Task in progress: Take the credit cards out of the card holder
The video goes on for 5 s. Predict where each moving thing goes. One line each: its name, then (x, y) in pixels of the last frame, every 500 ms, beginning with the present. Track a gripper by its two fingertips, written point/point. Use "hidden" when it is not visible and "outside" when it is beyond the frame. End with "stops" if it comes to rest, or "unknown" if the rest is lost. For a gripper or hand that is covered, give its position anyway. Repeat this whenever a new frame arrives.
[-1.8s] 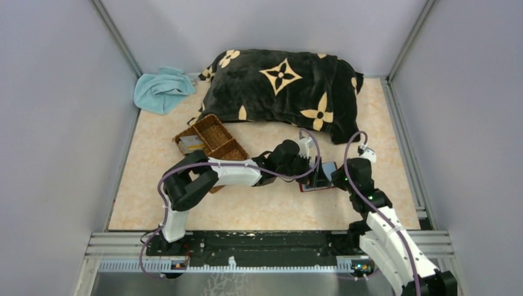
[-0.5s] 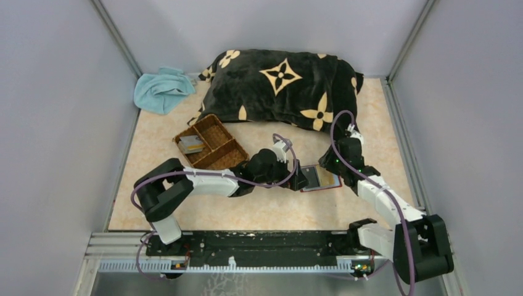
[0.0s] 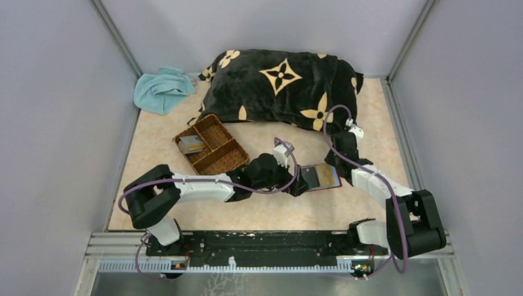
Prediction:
red card holder: (320, 177) (320, 177) (315, 181) (313, 184) stops
gold credit card: (325, 176) (325, 176) (320, 181) (319, 183) (317, 183) (314, 182) (312, 183) (308, 182) (301, 178) (290, 168) (291, 162)
black credit card: (311, 178) (310, 178) (305, 181) (304, 183) stops
robot's left gripper: (293, 176)/(310, 185) (293, 178)/(309, 187) (297, 181)/(311, 189) (305, 179)/(316, 185) (303, 185)/(315, 190) (305, 186)/(316, 189) (307, 188)/(315, 190) (307, 191)/(307, 191) (298, 186)/(298, 186) (285, 178)/(285, 178) (287, 171)/(287, 171)
robot's right gripper: (328, 155)/(330, 156) (325, 162)/(330, 164) (320, 174)/(324, 176) (324, 176)/(326, 177) (322, 180)/(324, 181) (317, 181)/(318, 181) (317, 181)/(318, 182) (316, 181)/(317, 181) (315, 180)/(316, 181) (304, 170)/(308, 170) (299, 174)/(302, 171)

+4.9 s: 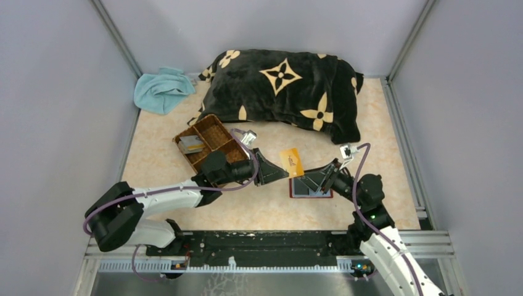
gold credit card: (292, 163) (288, 156) (289, 154) (291, 158) (289, 163) (287, 185) (288, 186) (254, 144) (204, 129) (191, 141) (189, 142)
robot's left gripper: (288, 172)/(288, 172) (283, 163)/(283, 163) (287, 165)/(287, 165) (290, 170)/(290, 170) (288, 171)/(289, 178) (281, 170)/(282, 181) (282, 181)/(282, 181) (246, 140)/(246, 140) (195, 127)/(195, 127) (187, 140)/(187, 140) (182, 141)/(182, 141)
robot's right gripper: (297, 175)/(301, 172) (300, 172)/(302, 169) (297, 166)/(299, 164) (298, 163)/(298, 163) (295, 168)/(295, 168) (295, 187)/(295, 187) (295, 189)/(295, 187) (296, 178)/(302, 173) (295, 184)/(301, 180) stops

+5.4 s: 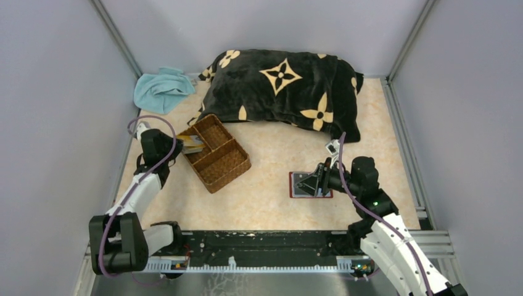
robot's left gripper: (180, 141)/(180, 141) (171, 144)/(178, 134) (209, 138)/(209, 138) (277, 180)/(277, 180) (293, 186)/(293, 186) (296, 186)/(296, 186) (295, 189)/(295, 189) stops
robot's right gripper: (295, 184)/(300, 180) (295, 184)/(300, 180) (304, 179)/(304, 179) (306, 184)/(309, 185) (311, 182)/(313, 183) (309, 186)/(312, 187) (310, 186)/(312, 187) (310, 186)/(312, 187) (310, 189)/(313, 191) (308, 186)/(311, 186) (308, 181)/(311, 182)

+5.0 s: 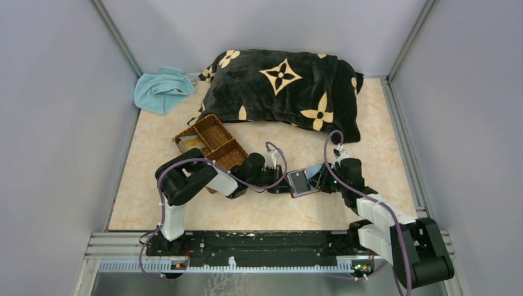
robot's left gripper: (293, 191)/(293, 191) (293, 191)/(293, 191) (293, 191)/(293, 191) (293, 191)/(293, 191) (293, 191)/(293, 191) (293, 191)/(293, 191) (293, 191)/(293, 191) (292, 192)/(292, 192) (291, 192)/(291, 192) (287, 195)/(287, 195) (282, 196)/(282, 196)
robot's right gripper: (308, 181)/(311, 182) (308, 177)/(311, 178) (305, 177)/(308, 178) (303, 178)/(307, 179) (301, 179)/(304, 180) (298, 184)/(301, 184) (296, 186)/(299, 187) (299, 182)/(302, 182) (303, 181)/(306, 182) stops

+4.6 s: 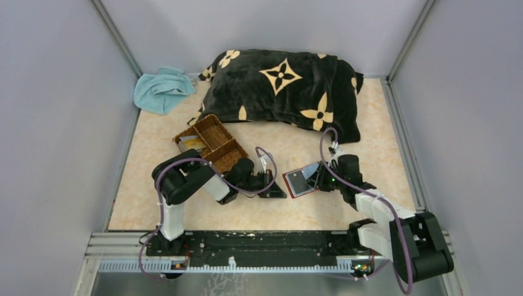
robot's left gripper: (285, 195)/(285, 195) (281, 195)/(281, 195) (278, 192)/(278, 192) (274, 190)/(274, 190) (274, 190)/(274, 190) (281, 184)/(281, 184) stops
robot's right gripper: (306, 181)/(309, 182) (301, 184)/(303, 184) (305, 179)/(307, 180) (305, 183)/(305, 183) (303, 184)/(303, 184) (297, 182)/(299, 182) (296, 182)/(298, 182) (294, 182)/(297, 182) (291, 179)/(294, 179) (288, 181)/(290, 182) (287, 184)/(290, 185)

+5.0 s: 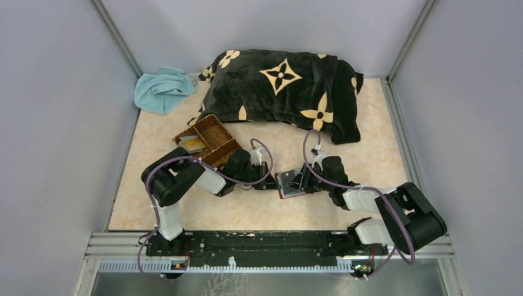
robot's right gripper: (287, 184)/(290, 185) (291, 183)/(294, 183) (294, 180)/(297, 181) (297, 182)/(300, 183) (293, 183)/(296, 183) (291, 183)/(294, 183) (288, 183)/(291, 183) (284, 186)/(287, 186) (285, 186)/(288, 186) (287, 184)/(290, 184) (291, 180)/(294, 181)

